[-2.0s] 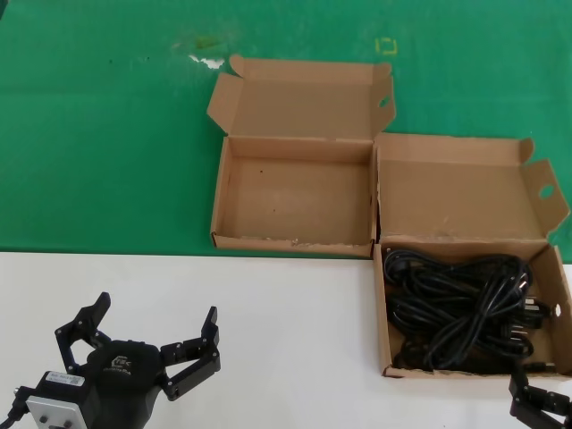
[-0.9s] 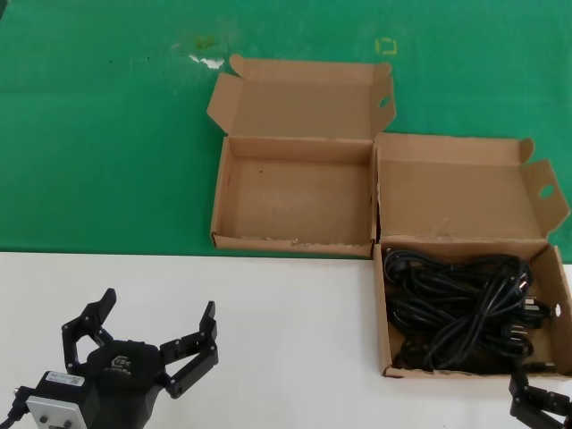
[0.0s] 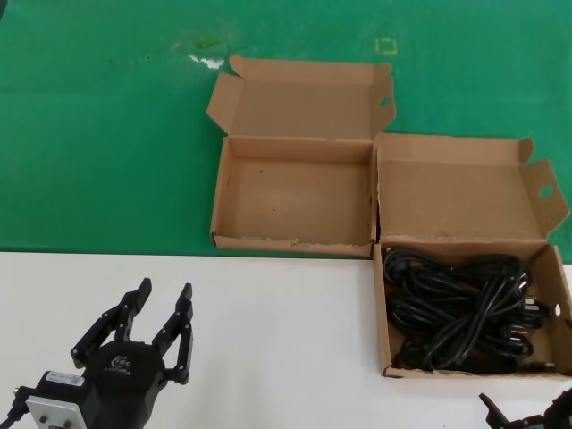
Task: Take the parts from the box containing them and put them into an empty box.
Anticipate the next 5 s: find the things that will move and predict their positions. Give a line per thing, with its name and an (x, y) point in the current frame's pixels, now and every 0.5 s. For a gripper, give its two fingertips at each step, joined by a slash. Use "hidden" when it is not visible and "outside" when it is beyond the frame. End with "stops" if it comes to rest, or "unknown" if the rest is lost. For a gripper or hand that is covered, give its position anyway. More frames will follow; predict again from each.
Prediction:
bundled black power cable: (478, 315) (478, 315) (478, 315) (478, 315) (477, 308) (479, 310) (481, 312) (481, 314) (480, 287) (470, 215) (403, 167)
left gripper: (147, 280)/(188, 285) (163, 281)/(174, 282) stops
right gripper: (481, 395)/(567, 322) (475, 394)/(522, 302) (498, 377)/(503, 282) (484, 344)/(484, 274) (474, 334)/(479, 278) (476, 329)/(480, 298) (475, 325)/(476, 313) (474, 326)/(476, 315) (478, 293)/(481, 282) (473, 221)/(476, 211) (406, 170)/(410, 161)

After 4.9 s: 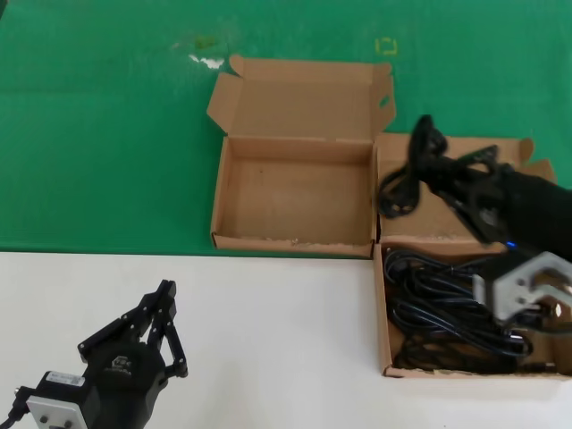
bundled black power cable: (413, 168) (362, 165) (330, 207) stops
left gripper: (165, 282)/(173, 282) (165, 282)/(173, 282) (165, 282)/(173, 282) (165, 282)/(173, 282) (163, 281)/(175, 282) (157, 280)/(180, 283) (135, 283)/(194, 290) (113, 291)/(204, 301) (103, 297)/(204, 307) (95, 301)/(204, 312) (94, 302)/(203, 313)
right gripper: (416, 171)/(420, 161) (366, 168)/(370, 159) (352, 163)/(352, 147) (369, 160)/(368, 118) (382, 168)/(387, 100) (391, 182)/(407, 93) (398, 219)/(442, 132) (414, 257)/(484, 180) (442, 298)/(530, 237) (468, 332)/(567, 287) (486, 342)/(569, 307)

